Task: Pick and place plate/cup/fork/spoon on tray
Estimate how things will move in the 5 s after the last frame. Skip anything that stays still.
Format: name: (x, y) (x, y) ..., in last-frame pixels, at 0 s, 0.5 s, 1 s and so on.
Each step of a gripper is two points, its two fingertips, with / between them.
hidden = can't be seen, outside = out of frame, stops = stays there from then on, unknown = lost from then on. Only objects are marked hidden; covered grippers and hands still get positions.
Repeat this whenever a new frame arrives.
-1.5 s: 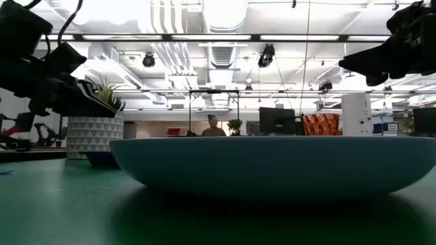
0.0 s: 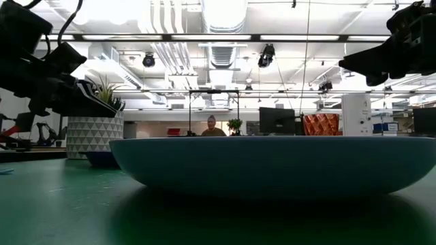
robot's left gripper: (112, 117)/(111, 118) (112, 117)/(111, 118) (124, 84)/(124, 82) (127, 43)/(126, 38) (168, 7)/(168, 0) (154, 72)/(154, 72) (142, 103)/(143, 102) (150, 122)/(160, 117) (151, 135)/(170, 126) (159, 150)/(176, 142) (154, 155)/(169, 148)
robot's right gripper: (347, 70)/(344, 72) (347, 70)/(344, 72) (345, 60)/(343, 62) (347, 21)/(345, 26) outside outside stops

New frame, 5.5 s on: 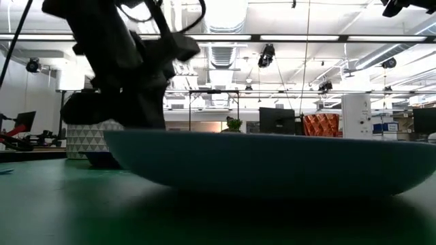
light blue plate: (272, 164) (222, 87) (186, 122) (177, 138) (175, 141) (174, 143) (174, 145) (174, 147) stops
robot's left gripper: (162, 138)/(163, 138) (159, 72)/(159, 72) (125, 123)/(125, 123) (119, 135)/(119, 135) (116, 138)/(116, 138) (116, 138)/(116, 138) (113, 137)/(122, 133) (134, 116)/(143, 112) (190, 90)/(193, 89) (183, 141)/(183, 141) (175, 152)/(175, 152)

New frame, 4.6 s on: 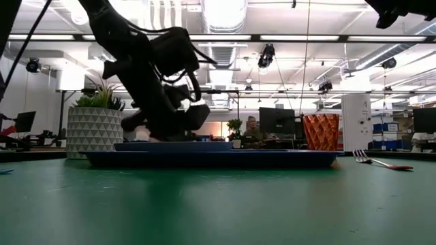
robot's left gripper: (181, 145)/(181, 145) (175, 152)/(175, 152) (184, 120)/(184, 120) (199, 66)/(199, 66) (188, 26)/(188, 26) (174, 18)/(174, 18) (166, 9)/(166, 9) (168, 14)/(168, 14) (161, 46)/(161, 46) (167, 107)/(167, 107) (162, 151)/(162, 151)
robot's right gripper: outside outside outside (346, 3)/(345, 6) outside (313, 28)/(313, 28) (291, 27)/(291, 27) (271, 57)/(271, 57) (280, 94)/(280, 94) (266, 64)/(266, 64) (260, 59)/(260, 59)

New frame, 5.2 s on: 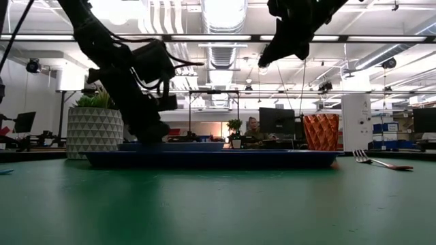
orange textured cup: (322, 134) (322, 134) (322, 134) (322, 134) (322, 134) (322, 134) (322, 134) (318, 117) (292, 110) (277, 116) (267, 125)
robot's left gripper: (160, 149)/(160, 149) (172, 86)/(172, 86) (160, 49)/(160, 49) (159, 44)/(159, 44) (160, 40)/(160, 40) (161, 37)/(161, 37) stops
robot's right gripper: (260, 60)/(260, 60) (275, 71)/(275, 71) (302, 93)/(302, 93) (299, 105)/(306, 106) (298, 122)/(307, 122) (301, 125)/(306, 125) (304, 125)/(305, 125) (309, 108)/(309, 108) (281, 96)/(281, 96) (259, 110)/(259, 110) (255, 120)/(255, 120)

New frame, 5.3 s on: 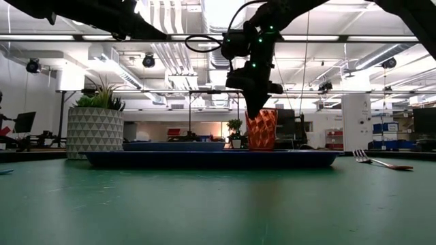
robot's right gripper: (251, 120)/(251, 120) (249, 117)/(253, 117) (242, 100)/(248, 101) (229, 81)/(233, 85) (259, 68)/(264, 72) (314, 95)/(323, 98) (356, 137)/(367, 137) (359, 158)/(368, 157) (364, 161)/(372, 160) (360, 167)/(367, 168) (363, 165)/(364, 165)

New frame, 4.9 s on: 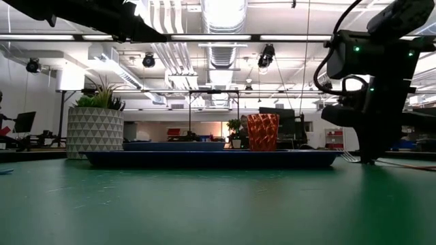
fork with red handle: (386, 163) (379, 144) (353, 113) (311, 116) (290, 127) (294, 136) (299, 145) (304, 154) stops
robot's right gripper: (364, 167)/(364, 167) (357, 146)/(357, 147) (328, 117)/(328, 117) (293, 121)/(293, 121) (275, 133)/(275, 133) (282, 147)/(283, 147) (290, 158)/(290, 158) (291, 159)/(291, 159) (290, 159)/(293, 159) (279, 146)/(292, 148) (280, 121)/(283, 121)

